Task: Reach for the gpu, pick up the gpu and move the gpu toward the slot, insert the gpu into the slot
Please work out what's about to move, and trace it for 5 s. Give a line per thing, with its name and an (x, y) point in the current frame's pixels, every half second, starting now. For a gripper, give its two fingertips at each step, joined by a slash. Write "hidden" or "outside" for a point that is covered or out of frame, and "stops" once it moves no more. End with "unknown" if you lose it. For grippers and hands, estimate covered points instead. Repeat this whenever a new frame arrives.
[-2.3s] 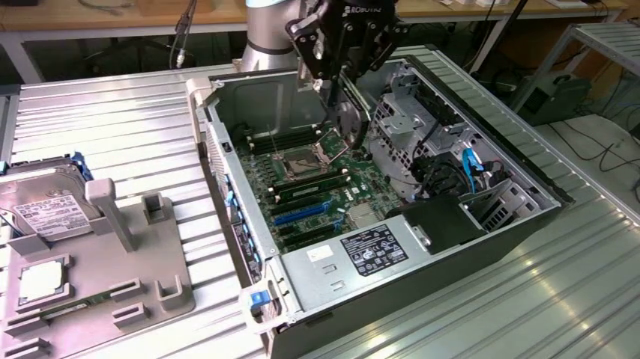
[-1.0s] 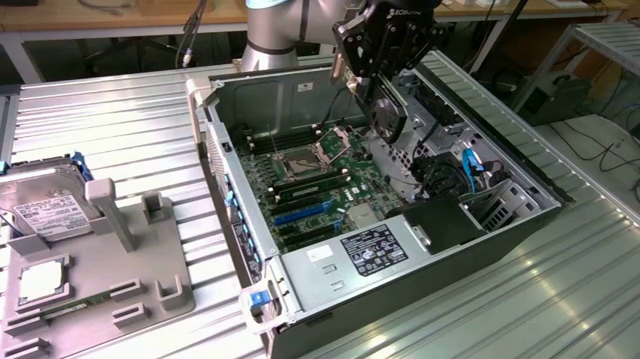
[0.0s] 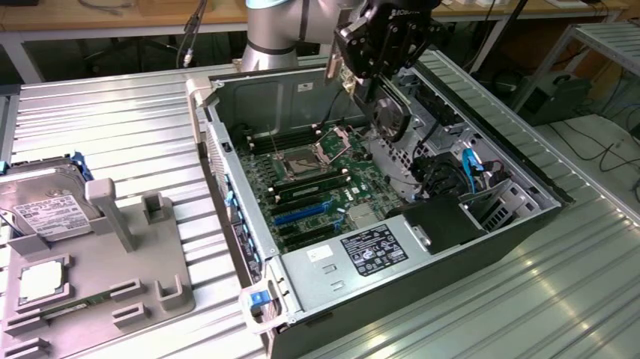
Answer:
graphics card: (375, 98) (373, 96) (371, 94) (368, 91) (366, 89) (363, 88) (361, 87) stops

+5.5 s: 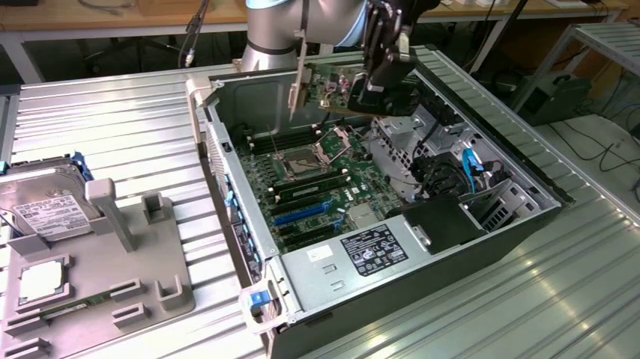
graphics card: (356, 90) (357, 92) (358, 94) (358, 96) (358, 100) (357, 105) (356, 110) (352, 115) (346, 121) (340, 127) (334, 132)
gripper: (364, 92)/(366, 101) (363, 92)/(367, 101) (362, 92)/(368, 101) (365, 94)/(371, 103) (368, 95)/(374, 104) (366, 99)/(373, 108) (364, 105)/(371, 113) (360, 111)/(366, 120) (351, 116)/(357, 125) (346, 122)/(352, 131) (340, 128)/(346, 137)

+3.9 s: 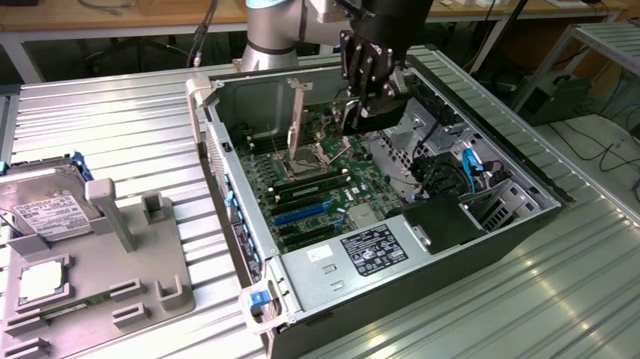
graphics card: (347, 120) (341, 125) (335, 131) (328, 137) (321, 144) (320, 150) (317, 156) (315, 163) (313, 167) (310, 172) (309, 177)
gripper: (353, 115)/(359, 124) (347, 121)/(353, 130) (341, 127)/(347, 136) (335, 133)/(341, 142) (328, 139)/(334, 148) (328, 147)/(334, 156) (323, 153)/(329, 162) (322, 160)/(328, 169) (319, 165)/(324, 175) (317, 170)/(322, 179) (317, 174)/(322, 183)

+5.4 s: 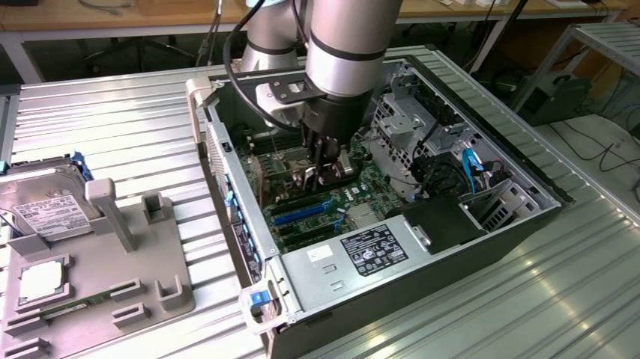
graphics card: (308, 181) (307, 184) (306, 187) (305, 190) (305, 193) (304, 195) (303, 198) stops
gripper: (315, 177)/(320, 186) (313, 181)/(318, 190) (311, 185)/(316, 194) (310, 188)/(315, 197) (309, 190)/(313, 200) (306, 193)/(311, 202) (306, 195)/(310, 204) stops

